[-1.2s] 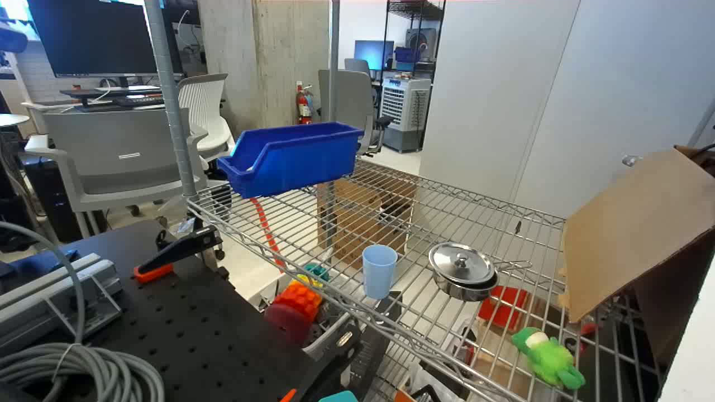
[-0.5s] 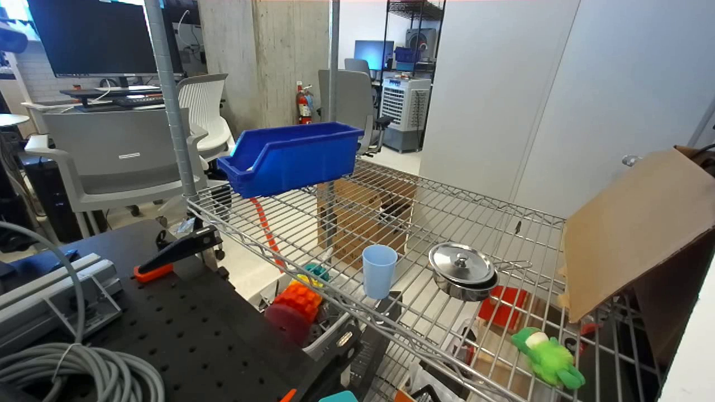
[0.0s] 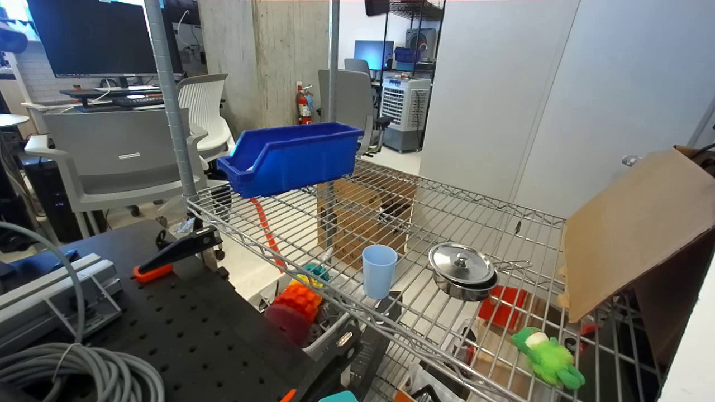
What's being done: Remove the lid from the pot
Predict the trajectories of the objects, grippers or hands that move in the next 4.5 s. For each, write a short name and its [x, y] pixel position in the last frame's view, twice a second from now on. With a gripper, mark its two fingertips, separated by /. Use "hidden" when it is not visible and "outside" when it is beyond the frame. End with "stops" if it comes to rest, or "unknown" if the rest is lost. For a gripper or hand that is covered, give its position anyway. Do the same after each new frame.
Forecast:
silver pot lid: [461, 262] [461, 262] [461, 262] [461, 262] [462, 263] [464, 265] [466, 267] [418, 250] [363, 230] [308, 210]
black robot gripper: outside [422, 127]/[509, 146] [429, 162]/[504, 185] [436, 199]/[497, 226] [443, 230]/[491, 257] [450, 245]/[483, 263] [457, 260]/[476, 268] [411, 248]/[426, 253] [357, 231]/[370, 235] [303, 214]/[313, 217]

